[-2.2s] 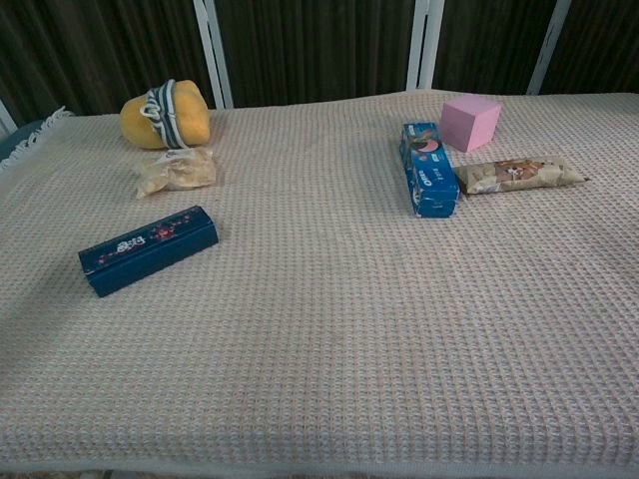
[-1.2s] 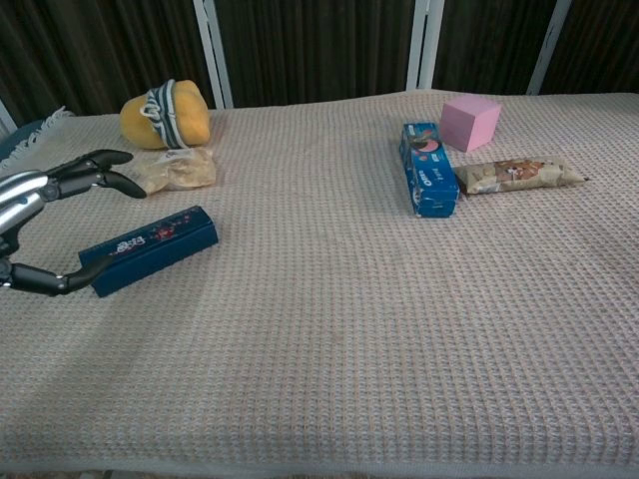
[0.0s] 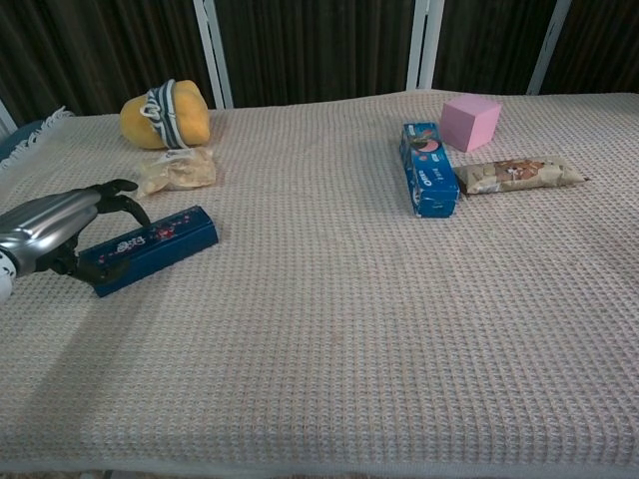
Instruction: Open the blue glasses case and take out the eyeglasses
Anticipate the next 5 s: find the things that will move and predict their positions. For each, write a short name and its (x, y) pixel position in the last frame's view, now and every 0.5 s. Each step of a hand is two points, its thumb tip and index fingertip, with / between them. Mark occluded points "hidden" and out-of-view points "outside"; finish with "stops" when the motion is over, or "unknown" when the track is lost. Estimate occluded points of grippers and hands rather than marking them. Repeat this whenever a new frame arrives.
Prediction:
silver and black robot hand: (130, 260)/(149, 226) (119, 263)/(140, 233) (114, 265)/(134, 235) (111, 266)/(132, 239) (104, 264)/(126, 241) (99, 254)/(119, 237) (92, 233)/(110, 212) (92, 226)/(118, 193) (85, 253)/(120, 220) (74, 282)/(107, 257) (68, 295)/(99, 273)

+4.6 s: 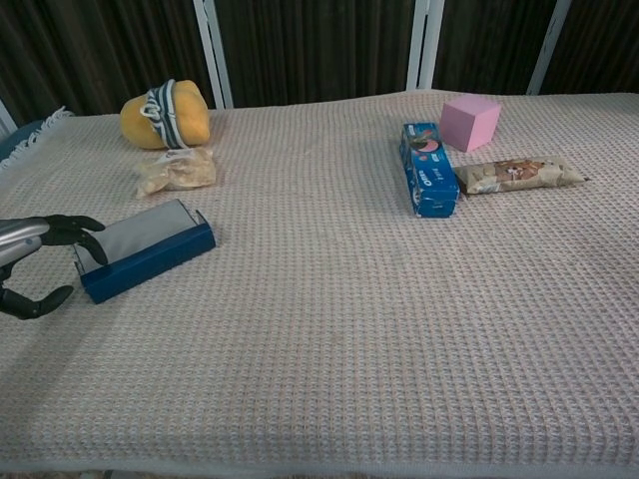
blue glasses case: (144, 249) (139, 256) (113, 286) (113, 327) (168, 348) (199, 332) (205, 328) stops
wire-framed eyeglasses: hidden hidden hidden (156, 309) (202, 312) (210, 297) (211, 294) stops
silver and black robot hand: (72, 287)/(105, 263) (67, 297)/(98, 275) (76, 342)/(109, 319) (133, 371)/(175, 336) (208, 359)/(247, 322) (222, 314)/(263, 287) (202, 280)/(234, 243) (194, 277)/(218, 248) (194, 278)/(213, 257) (195, 277)/(210, 261) (196, 276)/(209, 263)

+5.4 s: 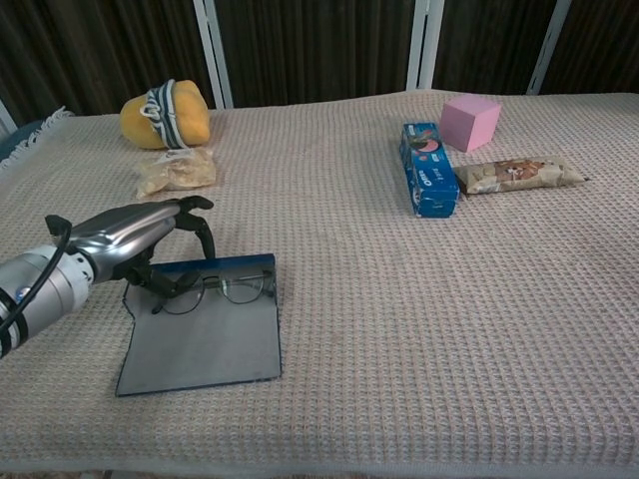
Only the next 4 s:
blue glasses case: (202, 324) (200, 308) (201, 291) (201, 284) (203, 271) (202, 239) stops
wire-framed eyeglasses: (213, 291) (214, 277) (214, 261) (215, 296) (223, 364) stops
silver and black robot hand: (199, 273)/(211, 262) (198, 257)/(213, 244) (200, 237)/(214, 224) (201, 228)/(214, 216) (201, 218)/(213, 208) (200, 193)/(209, 184) (190, 194)/(196, 172) (134, 213)/(144, 147) (37, 233)/(67, 133)

